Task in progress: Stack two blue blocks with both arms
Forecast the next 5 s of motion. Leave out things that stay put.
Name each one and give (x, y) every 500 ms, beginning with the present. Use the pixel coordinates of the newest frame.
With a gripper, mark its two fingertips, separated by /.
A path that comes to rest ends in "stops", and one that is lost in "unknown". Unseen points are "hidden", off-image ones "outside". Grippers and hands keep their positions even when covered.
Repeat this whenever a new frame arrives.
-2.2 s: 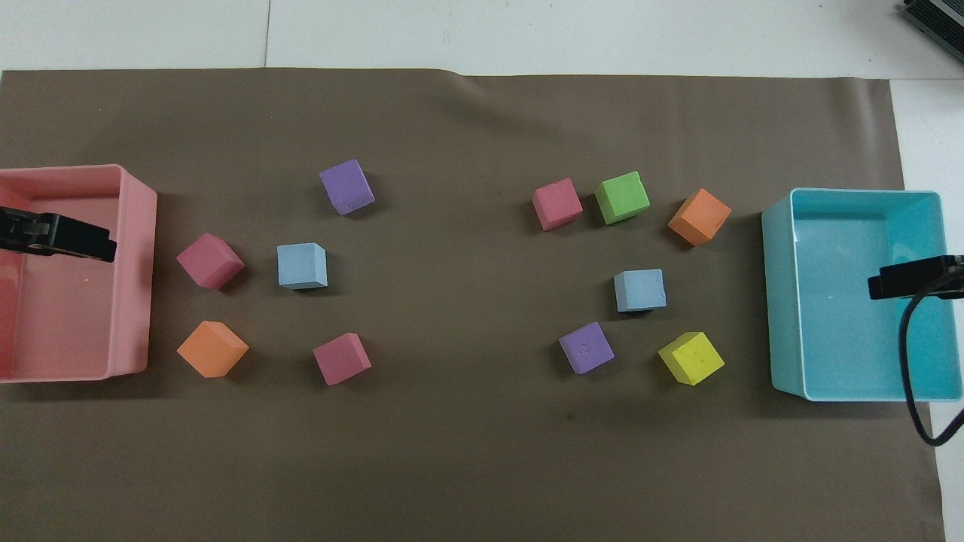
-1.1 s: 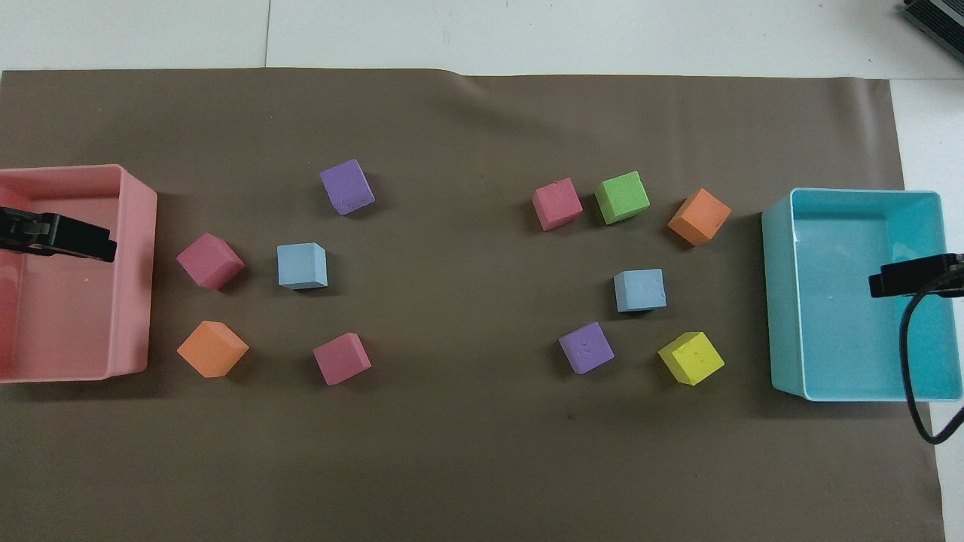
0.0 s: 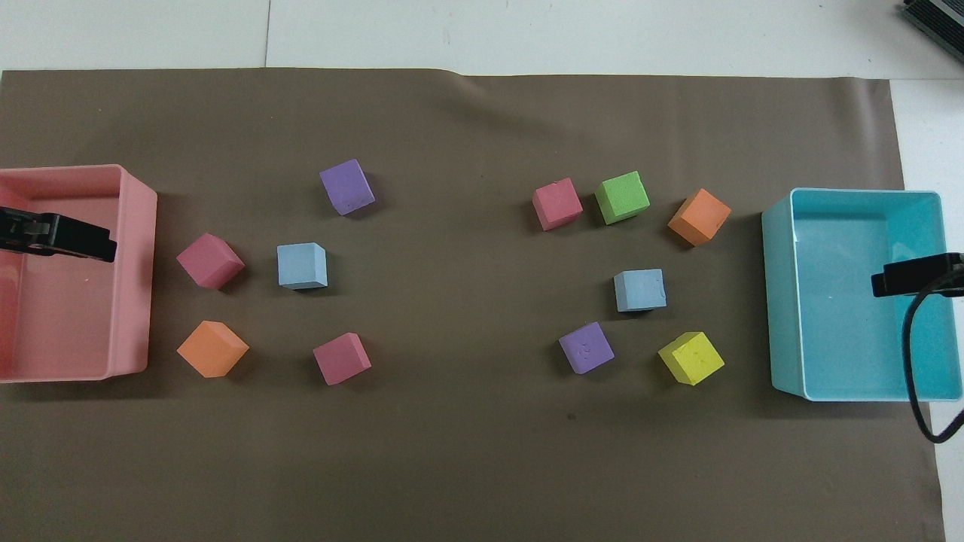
robot's right gripper: outside/(880, 285) outside/(880, 285) outside/(880, 285) outside/(880, 285) outside/(880, 285) outside/(880, 285) outside/(879, 296) outside/(878, 307) (954, 284)/(868, 287) (816, 264)/(744, 274) (715, 252)/(654, 253)

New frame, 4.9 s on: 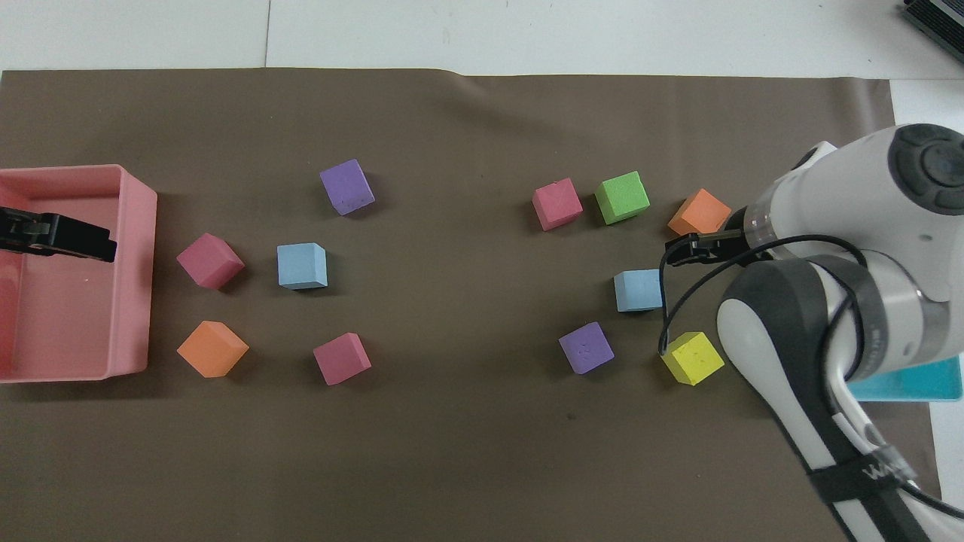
light blue block: (640, 289) (640, 289) (640, 289) (640, 289) (640, 286) (640, 273) (641, 258) (594, 255) (521, 257) hidden hidden
robot's right gripper: (740, 253)/(676, 257) (677, 269)/(622, 268) (670, 287)/(618, 285) (666, 293)/(616, 291) (657, 295)/(621, 293) (657, 276)/(622, 275) (674, 263)/(636, 263) (615, 259)/(575, 262) (534, 262)/(496, 262) (474, 270)/(439, 268) (466, 277)/(432, 276)

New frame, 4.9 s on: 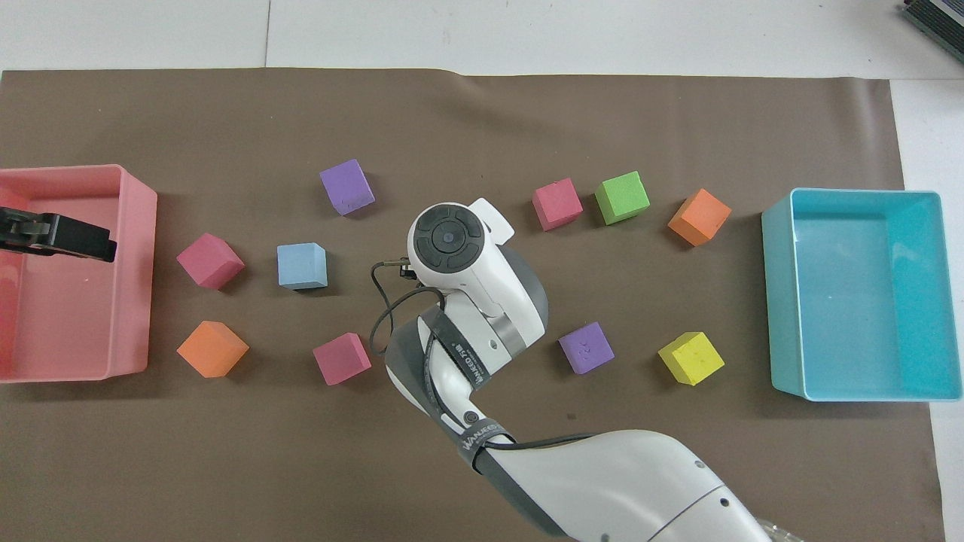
robot's left gripper: (103, 250)/(16, 243) (103, 250)/(16, 243) (103, 250)/(16, 243) (103, 250)/(16, 243) (103, 250)/(16, 243) (103, 250)/(16, 243) (103, 250)/(16, 243) (103, 250)/(16, 243) (106, 258)/(19, 252) (137, 254)/(52, 249) (249, 259)/(181, 257)
robot's right gripper: (467, 274)/(433, 273) (468, 281)/(435, 280) (470, 283)/(436, 282) (475, 284)/(433, 283) (482, 274)/(429, 273) (502, 247)/(444, 237) (525, 233)/(471, 222) (537, 226)/(498, 211) (518, 238)/(505, 233) (503, 257)/(503, 257) (495, 265)/(495, 265)

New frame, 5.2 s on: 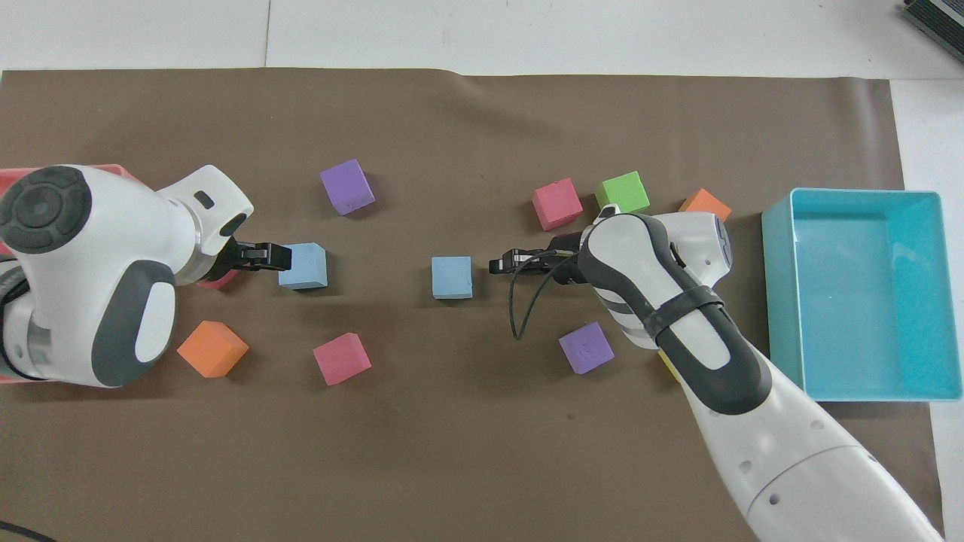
light blue block: (301, 265) (301, 265) (301, 265) (300, 265) (305, 254) (357, 255) (405, 265) hidden hidden hidden hidden
robot's left gripper: (277, 260)/(215, 260) (309, 256)/(254, 260) (325, 265)/(272, 268) (314, 265)/(282, 267) (318, 253)/(285, 254) (372, 247)/(335, 246) (452, 267)/(416, 267) (469, 269)/(435, 269) stops

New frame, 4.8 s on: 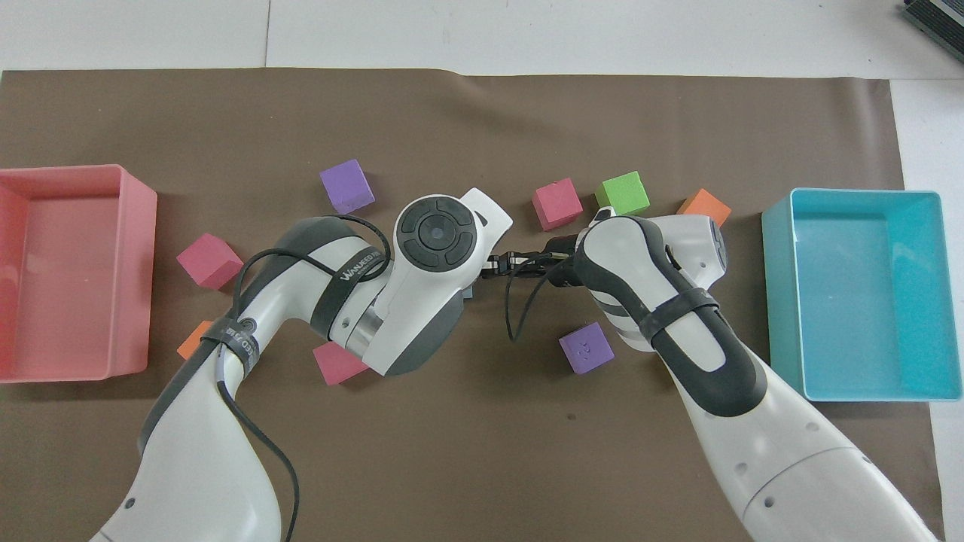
robot's left gripper: (465, 271)/(431, 273) (466, 273)/(431, 275) (467, 272)/(432, 274) (472, 272)/(427, 275) (477, 270)/(421, 273) (414, 256)/(349, 254) (246, 245)/(173, 236) (103, 253)/(14, 244) (68, 256)/outside (75, 257)/outside (80, 265)/outside
robot's right gripper: (487, 270)/(487, 270) (488, 270)/(487, 270) (488, 271)/(487, 271) (488, 271)/(488, 271) (488, 268)/(487, 268) (492, 264)/(492, 264) (539, 244)/(528, 244) (642, 229)/(593, 227) (762, 246)/(705, 239) (888, 263)/(819, 255) outside/(883, 258)

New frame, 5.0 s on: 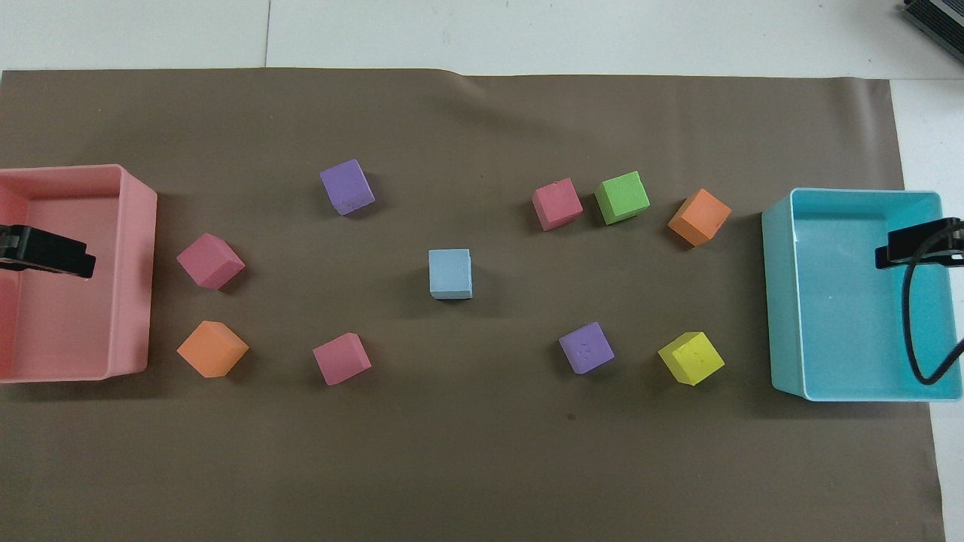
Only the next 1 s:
robot's right gripper: outside/(883, 258) outside/(901, 270) outside/(892, 278)

